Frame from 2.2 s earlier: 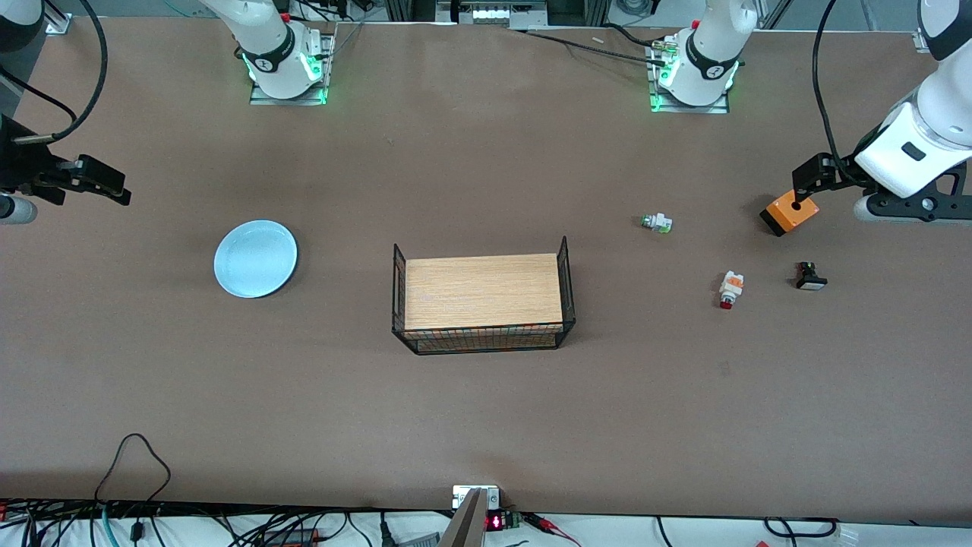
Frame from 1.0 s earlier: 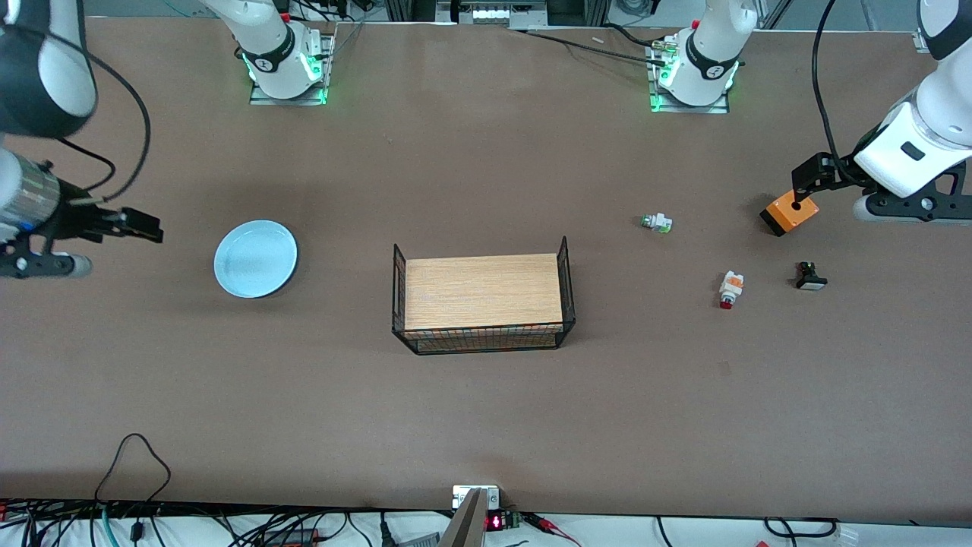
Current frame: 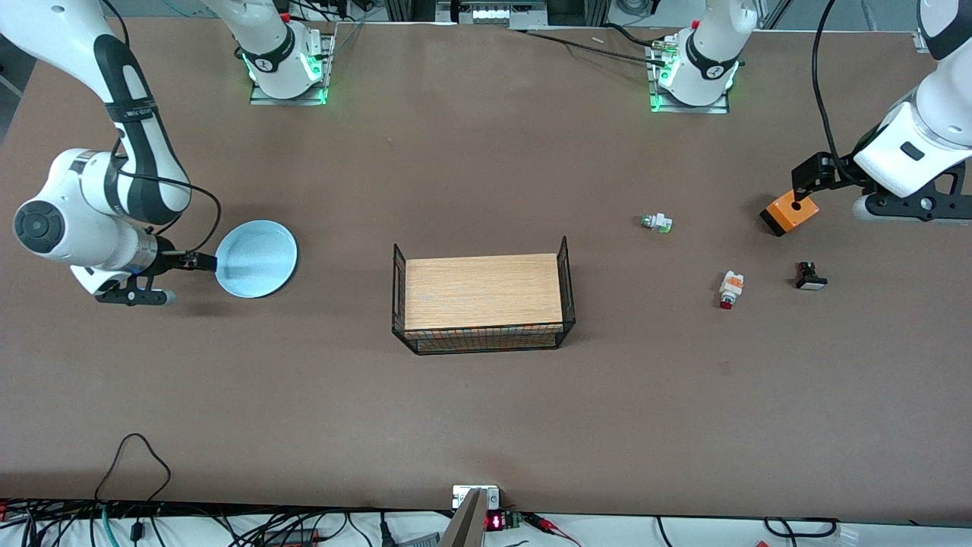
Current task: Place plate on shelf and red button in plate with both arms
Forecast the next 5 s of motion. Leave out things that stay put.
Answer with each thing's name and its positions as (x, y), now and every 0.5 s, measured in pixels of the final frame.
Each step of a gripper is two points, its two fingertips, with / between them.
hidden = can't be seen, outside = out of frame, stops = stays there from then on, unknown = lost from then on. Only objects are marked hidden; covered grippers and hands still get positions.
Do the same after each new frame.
light blue plate: (255, 258) (255, 258) (256, 256) (257, 250) (249, 242) (247, 235) (295, 236) (364, 224) (423, 228) (457, 246) (466, 263)
robot's right gripper: (170, 265)/(211, 267) (190, 257)/(228, 259) (207, 250)/(228, 249) (219, 245)/(223, 245) (202, 240)/(203, 240) (198, 225)/(199, 225) (249, 210)/(250, 210) (325, 183)/(326, 184) (405, 184)/(406, 185) (422, 212)/(423, 213) (435, 225)/(436, 226)

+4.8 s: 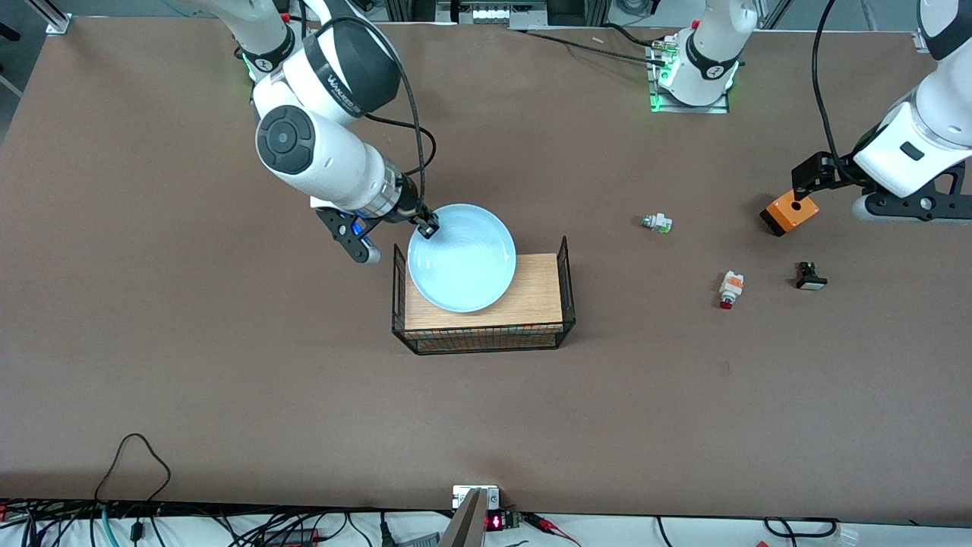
light blue plate: (462, 258) (471, 270) (471, 275) stops
red button with white and orange body: (731, 289) (731, 289) (731, 289) (731, 289) (731, 289) (731, 289) (731, 289) (726, 285) (711, 275) (625, 249) (524, 253)
robot's left gripper: (798, 195)/(861, 197) (800, 197)/(863, 198) (806, 202)/(868, 203) (807, 203)/(868, 203) (766, 236)/(818, 237) (727, 276)/(769, 288) (715, 280)/(753, 296) (719, 285)/(739, 294) (714, 275)/(731, 285) (639, 238)/(659, 250) (489, 240)/(509, 249)
robot's right gripper: (431, 219)/(432, 220) (440, 233)/(441, 234) (441, 238)/(442, 239) (429, 234)/(443, 249) (413, 216)/(449, 243) (291, 236)/(339, 251) (165, 252)/(222, 255) (73, 214)/(132, 215) (86, 202)/(142, 205) (72, 177)/(130, 180) (75, 178)/(132, 181)

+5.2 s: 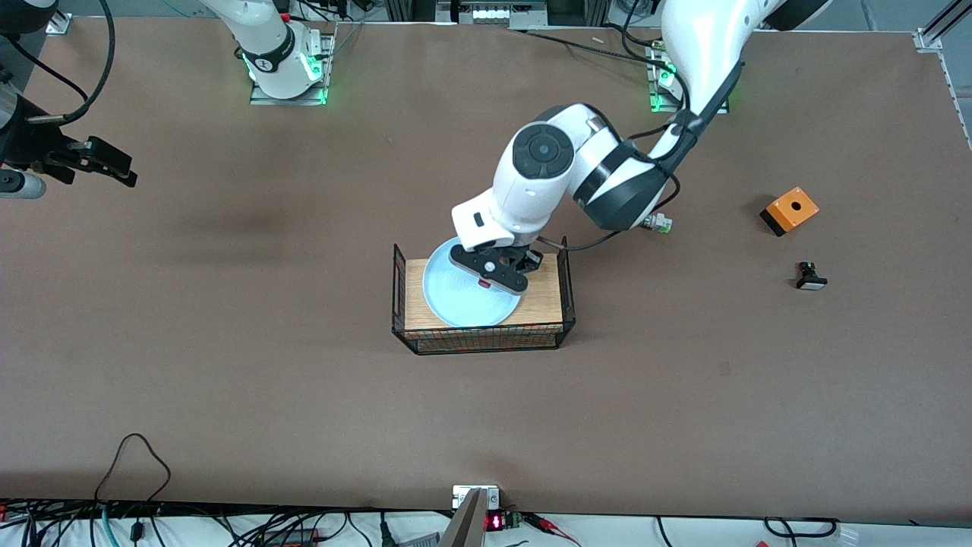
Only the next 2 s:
robot's left gripper: (483, 260)/(502, 269) (480, 263)/(507, 277) (531, 239)/(582, 256) (690, 214)/(753, 214) (803, 213)/(865, 210)

